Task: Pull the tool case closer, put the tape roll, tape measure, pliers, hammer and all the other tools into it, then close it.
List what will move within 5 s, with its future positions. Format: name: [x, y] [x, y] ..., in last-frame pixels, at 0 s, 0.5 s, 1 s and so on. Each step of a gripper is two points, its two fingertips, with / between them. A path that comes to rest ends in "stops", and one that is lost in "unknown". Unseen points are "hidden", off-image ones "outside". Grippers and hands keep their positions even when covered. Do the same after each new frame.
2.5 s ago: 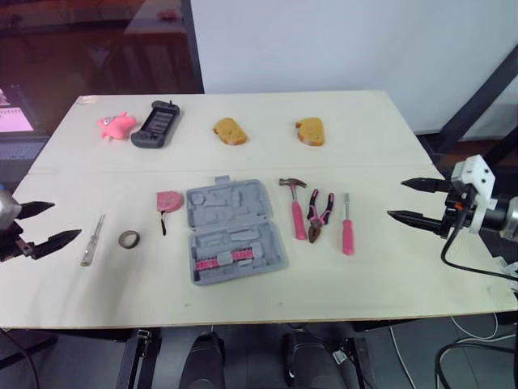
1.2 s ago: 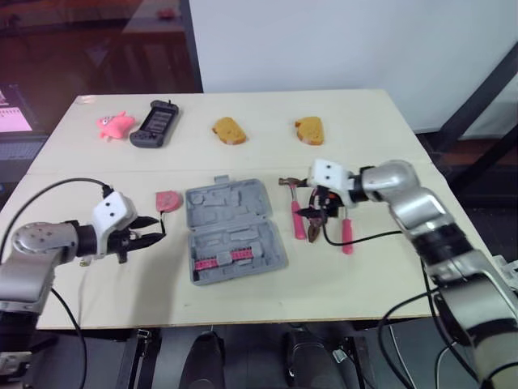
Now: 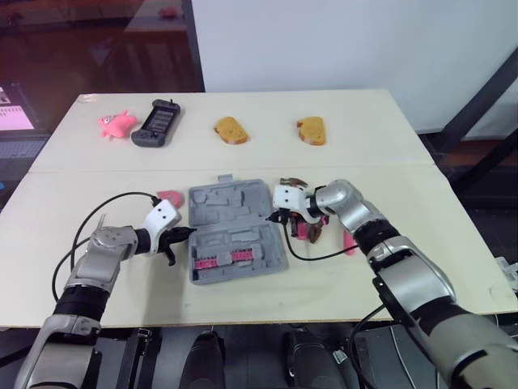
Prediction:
grey tool case: [235, 232] [237, 246] [238, 256] [237, 265] [235, 274] [234, 284] [235, 282] [235, 284] stops
left gripper: [194, 229]/[197, 230] [199, 235]/[202, 237] [197, 247]/[199, 250] [193, 257]/[196, 259] [190, 267]/[192, 269] [186, 276]/[189, 279] [192, 273]/[194, 275] [193, 274]/[196, 276] [193, 277]/[195, 279] [162, 264]/[173, 274] [80, 253]/[109, 271]
right gripper: [267, 217]/[265, 220] [275, 240]/[274, 241] [274, 246]/[272, 248] [277, 255]/[274, 257] [279, 264]/[277, 266] [281, 272]/[279, 275] [277, 271]/[276, 273] [276, 271]/[274, 274] [276, 273]/[274, 275] [300, 261]/[297, 271] [356, 231]/[348, 256]

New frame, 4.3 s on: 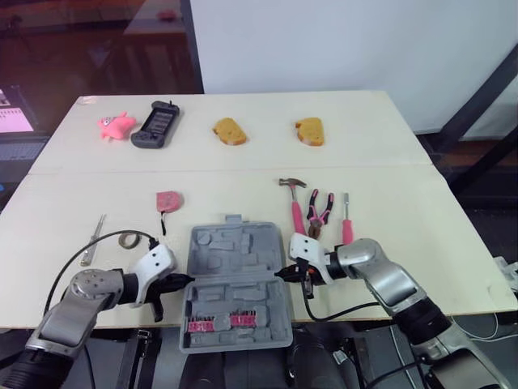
black tape roll: [129, 239] [129, 239] [129, 239] [122, 242] [122, 242] [122, 242] [122, 242] [124, 242] [142, 221] [164, 203] [183, 219]
left gripper: [193, 277]/[195, 280] [116, 243]/[139, 265] [27, 267]/[64, 279] [20, 229]/[64, 236] [30, 251]/[77, 251] [97, 239]/[130, 242] [124, 235]/[144, 240] [129, 237]/[142, 241] [147, 218]/[156, 223] [168, 202]/[173, 208] [186, 218]/[187, 224]
right gripper: [276, 273]/[274, 275] [335, 242]/[330, 267] [387, 215]/[374, 240] [316, 176]/[314, 211] [275, 171]/[282, 210] [274, 177]/[282, 217] [283, 178]/[289, 219] [286, 175]/[289, 215] [289, 177]/[290, 216] [294, 180]/[292, 219] [300, 183]/[294, 221]

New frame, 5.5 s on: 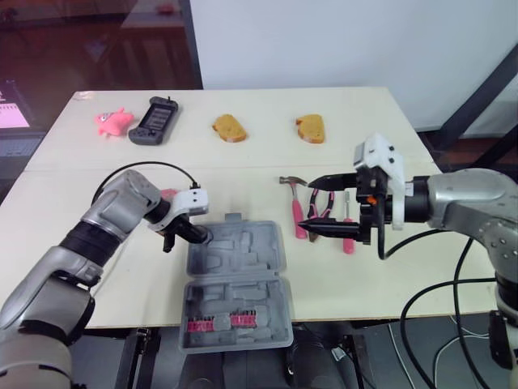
left gripper: [203, 234]/[202, 241] [211, 235]/[208, 242] [209, 236]/[206, 245] [210, 235]/[210, 243] [212, 235]/[213, 242] [201, 232]/[206, 239] [143, 219]/[158, 231] [85, 207]/[111, 224] [43, 233]/[76, 245] [62, 244]/[98, 249] [135, 225]/[166, 225]
right gripper: [307, 186]/[297, 224] [304, 186]/[295, 224] [304, 187]/[295, 226] [303, 189]/[295, 228] [301, 191]/[294, 229] [307, 195]/[299, 232] [342, 207]/[331, 239] [377, 220]/[363, 247] [397, 218]/[381, 244] [374, 205]/[357, 233] [323, 192]/[312, 226]

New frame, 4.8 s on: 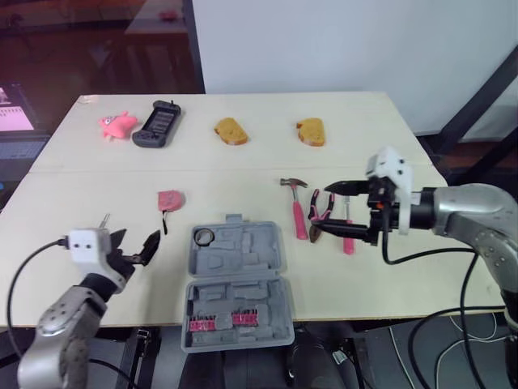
pink tape measure: [168, 201] [168, 201] [168, 201] [171, 201] [163, 229] [149, 277] [147, 295] [147, 298] [145, 300] [145, 300] [143, 277]
left gripper: [126, 229]/[159, 230] [148, 219]/[177, 217] [156, 215]/[182, 213] [165, 213]/[168, 213] [158, 245]/[161, 246] [149, 297]/[152, 298] [135, 313]/[147, 322] [118, 312]/[144, 335] [135, 278]/[148, 315] [147, 279]/[158, 315] [146, 259]/[157, 290]
right gripper: [324, 189]/[311, 222] [323, 198]/[313, 233] [334, 202]/[324, 234] [338, 197]/[326, 229] [311, 204]/[305, 242] [285, 221]/[292, 263] [279, 226]/[288, 268] [279, 227]/[289, 268] [278, 229]/[287, 274] [288, 227]/[293, 272] [292, 222]/[294, 266]

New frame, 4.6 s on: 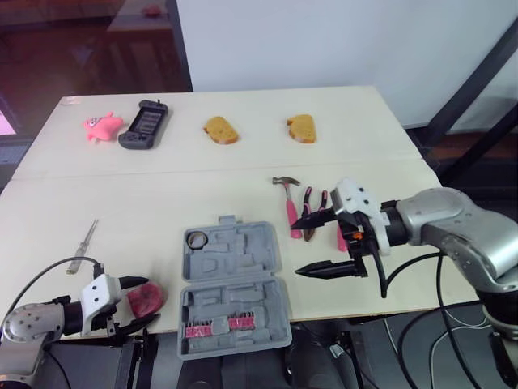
pink tape measure: [145, 300] [143, 271] [184, 230] [225, 218] [239, 225] [251, 228] [277, 247] [300, 280] [310, 287] stops
left gripper: [149, 280]/[160, 314] [145, 254]/[156, 284] [188, 213]/[193, 246] [231, 200]/[232, 236] [246, 207]/[245, 244] [234, 208]/[234, 247] [214, 215]/[216, 261] [214, 231]/[215, 282] [222, 234]/[222, 284] [227, 228]/[228, 277] [224, 231]/[224, 278]
right gripper: [290, 227]/[294, 271] [292, 221]/[294, 265] [286, 219]/[280, 248] [257, 217]/[254, 230] [236, 217]/[238, 222] [250, 222]/[252, 226] [275, 240]/[278, 244] [296, 272]/[299, 276] [319, 271]/[323, 275] [339, 258]/[341, 278] [329, 265]/[329, 306]

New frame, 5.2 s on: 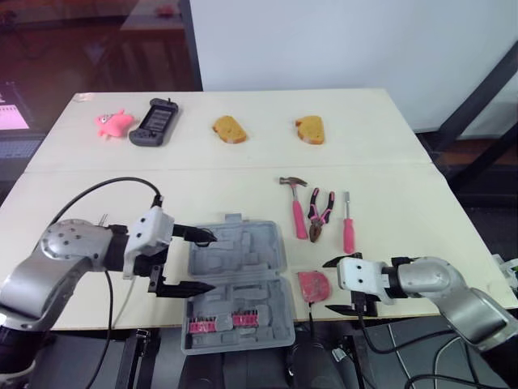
pink tape measure: [313, 287] [313, 288] [312, 282] [295, 251] [280, 227] [274, 230] [268, 233] [264, 236] stops
left gripper: [218, 240]/[216, 287] [212, 241]/[213, 289] [210, 243]/[210, 289] [188, 244]/[196, 286] [171, 244]/[185, 283] [170, 246]/[185, 285] [169, 248]/[185, 288] [169, 249]/[185, 289] [171, 248]/[186, 288] [174, 246]/[188, 286] [174, 242]/[187, 282]
right gripper: [322, 266]/[325, 306] [310, 271]/[312, 308] [308, 267]/[308, 298] [291, 241]/[294, 266] [276, 221]/[280, 240] [270, 224]/[274, 243] [265, 226]/[268, 245] [260, 226]/[262, 246] [255, 214]/[256, 241] [250, 203]/[249, 235] [257, 218]/[256, 235]

